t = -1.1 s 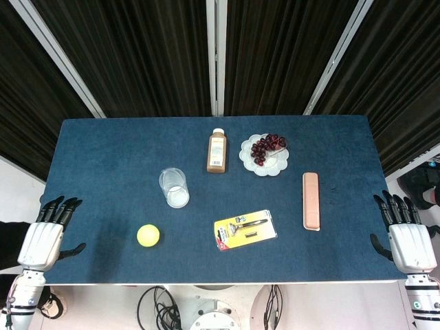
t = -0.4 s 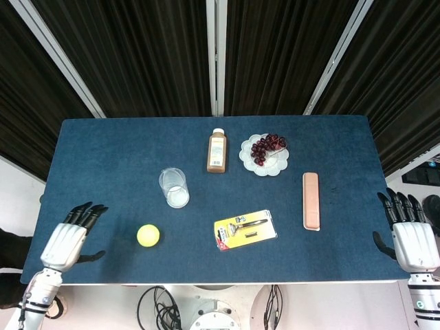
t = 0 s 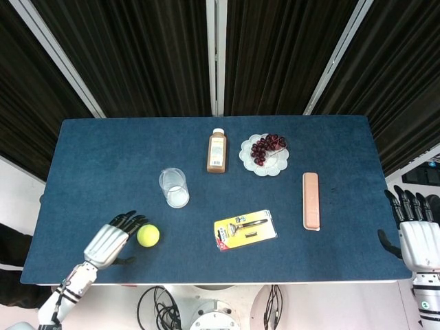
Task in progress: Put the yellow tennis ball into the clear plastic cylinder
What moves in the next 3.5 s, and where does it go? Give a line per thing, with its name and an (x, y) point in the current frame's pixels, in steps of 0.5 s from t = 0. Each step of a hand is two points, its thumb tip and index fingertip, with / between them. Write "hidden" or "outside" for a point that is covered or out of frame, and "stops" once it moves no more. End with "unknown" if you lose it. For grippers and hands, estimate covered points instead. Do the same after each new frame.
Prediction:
yellow tennis ball: (148, 235) (148, 235) (145, 232) (139, 209) (147, 180) (169, 179) (175, 192) (177, 195)
left robot hand: (134, 258)/(148, 220) (143, 255)/(157, 223) (146, 245)/(153, 222) (141, 222)/(145, 198) (150, 195)/(154, 169) (170, 192)/(175, 168) (169, 196)/(175, 152) (127, 208)/(129, 165)
right robot hand: (379, 230)/(386, 190) (388, 228)/(397, 188) (389, 227)/(398, 188) (388, 227)/(397, 188) (383, 228)/(390, 188) (382, 228)/(388, 188) stops

